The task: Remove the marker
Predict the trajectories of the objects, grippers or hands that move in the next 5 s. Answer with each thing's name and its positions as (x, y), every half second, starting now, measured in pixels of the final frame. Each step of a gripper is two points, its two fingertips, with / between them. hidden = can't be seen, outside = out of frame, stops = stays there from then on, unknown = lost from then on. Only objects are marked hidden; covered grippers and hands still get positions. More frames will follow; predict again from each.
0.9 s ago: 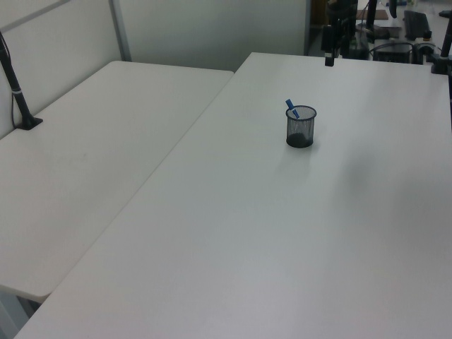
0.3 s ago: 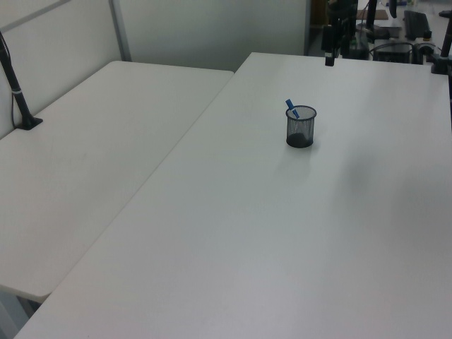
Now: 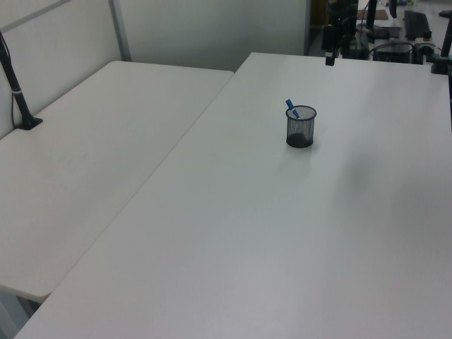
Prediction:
blue and white marker: (299, 119) (299, 119) (299, 119) (299, 119) (299, 119) (299, 119) (299, 119) (300, 119) (301, 119) (302, 118) (294, 94)
gripper: (344, 55)/(330, 66) (344, 55)/(330, 65) (334, 58)/(320, 68) (317, 67)/(301, 77) (305, 81)/(291, 90) (298, 90)/(286, 98) (298, 97)/(287, 105) (296, 99)/(289, 104) (295, 102)/(290, 105) (294, 102)/(290, 105) (286, 81)/(282, 83)

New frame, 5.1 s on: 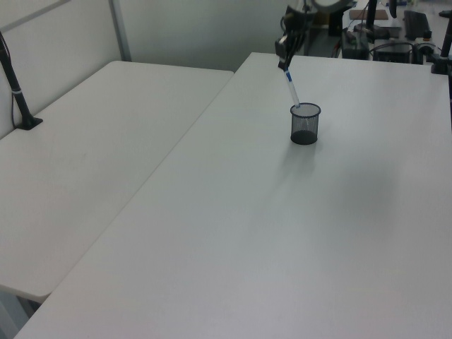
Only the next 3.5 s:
blue and white marker: (291, 85) (301, 74) (313, 130) (321, 170) (320, 177) (317, 183) stops
gripper: (285, 68)/(282, 70) (295, 52)/(291, 53) (299, 113)/(296, 115) (303, 165)/(301, 169) (300, 164)/(297, 170) (297, 157)/(291, 169) (303, 96)/(290, 109) (321, 60)/(306, 71)

